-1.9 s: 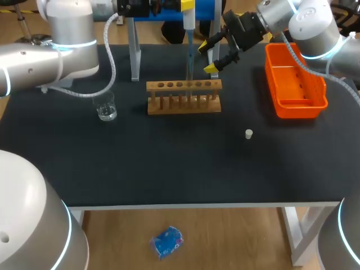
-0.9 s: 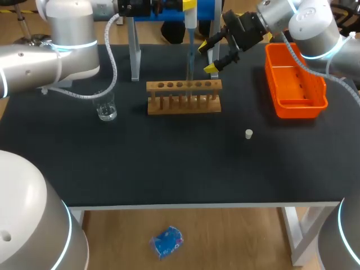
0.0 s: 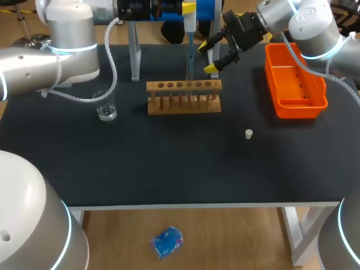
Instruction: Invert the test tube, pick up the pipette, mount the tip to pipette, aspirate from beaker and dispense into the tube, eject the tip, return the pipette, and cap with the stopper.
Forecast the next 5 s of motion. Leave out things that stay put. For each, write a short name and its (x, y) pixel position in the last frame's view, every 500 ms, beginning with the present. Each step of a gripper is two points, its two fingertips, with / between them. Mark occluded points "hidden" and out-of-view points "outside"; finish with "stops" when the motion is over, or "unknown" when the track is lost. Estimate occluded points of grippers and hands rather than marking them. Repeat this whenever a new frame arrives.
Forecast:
robot's right gripper: (203, 71)/(198, 54) (203, 71)/(198, 54) (208, 60)/(202, 42) (230, 27)/(222, 6) (233, 12)/outside outside outside outside outside outside outside

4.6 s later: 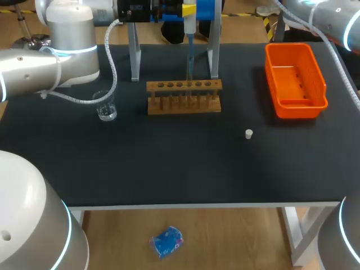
robot's right gripper: outside outside outside outside outside outside outside outside outside (241, 7)/outside (238, 51)/(232, 33)

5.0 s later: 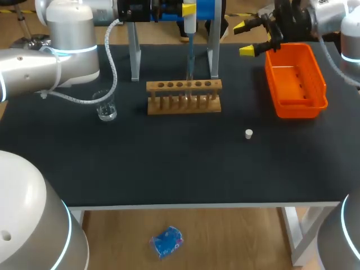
white and blue pipette: (190, 16) (190, 16) (190, 16) (190, 16) (190, 16) (190, 16) (191, 16) (190, 13) (190, 8) (191, 2) (191, 0)
robot's left gripper: (195, 1)/(196, 5) (195, 1)/(196, 5) (195, 1)/(196, 5) (195, 1)/(196, 5) (195, 1)/(196, 5) (195, 1)/(196, 5) (196, 1)/(197, 6) outside/(196, 4) outside outside outside
robot's right gripper: (238, 51)/(232, 33) (235, 52)/(232, 33) (218, 65)/(213, 47) (210, 72)/(204, 55) (207, 75)/(200, 59) stops

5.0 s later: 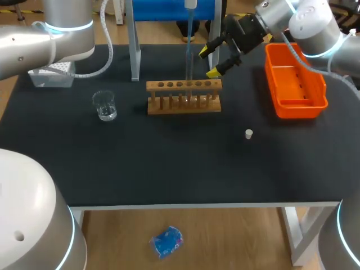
white and blue pipette: (191, 0) (191, 0) (198, 0) (205, 0) (211, 0) (209, 15) (208, 25) (205, 45) (202, 66) (200, 76) (199, 82)
robot's left gripper: outside outside outside outside outside outside/(220, 5) (218, 2)/(220, 10) (211, 28)/(212, 35) (208, 51)/(209, 58) (206, 57)/(207, 63) (204, 66)/(206, 72)
robot's right gripper: (206, 76)/(199, 59) (206, 76)/(199, 59) (206, 76)/(199, 59) (206, 76)/(199, 59) (215, 73)/(207, 54) (230, 86)/(220, 63) (232, 90)/(223, 66) (233, 96)/(224, 75) (224, 101)/(215, 80) (223, 100)/(215, 78) (209, 100)/(203, 78)

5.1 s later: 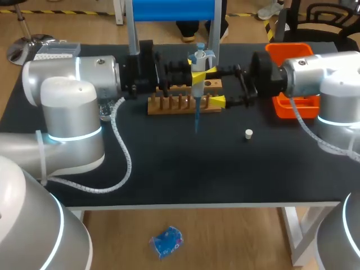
white and blue pipette: (199, 83) (200, 85) (200, 86) (200, 87) (203, 86) (219, 82) (262, 59) (312, 44) (334, 49) (328, 39) (327, 38)
robot's left gripper: (204, 66)/(206, 72) (205, 69)/(207, 75) (204, 70)/(207, 76) (204, 71)/(206, 77) (202, 63)/(207, 76) (177, 48)/(190, 69) stops
robot's right gripper: (207, 100)/(201, 77) (196, 99)/(190, 77) (193, 94)/(188, 79) (191, 91)/(189, 85) (193, 91)/(191, 85) (210, 86)/(209, 80) (253, 64)/(252, 57) (302, 48)/(302, 42) (325, 51)/(326, 45) (320, 41)/(321, 35) (319, 40)/(319, 35)

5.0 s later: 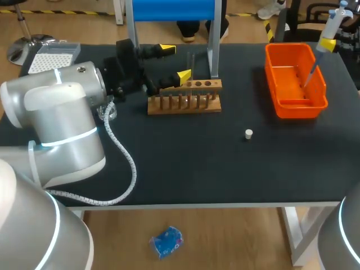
robot's left gripper: (176, 49)/(190, 70) (185, 37)/(199, 62) (224, 2)/(234, 26) outside/(270, 9) outside/(279, 10) outside outside outside outside (329, 2)/(330, 3) (333, 3)/(333, 4)

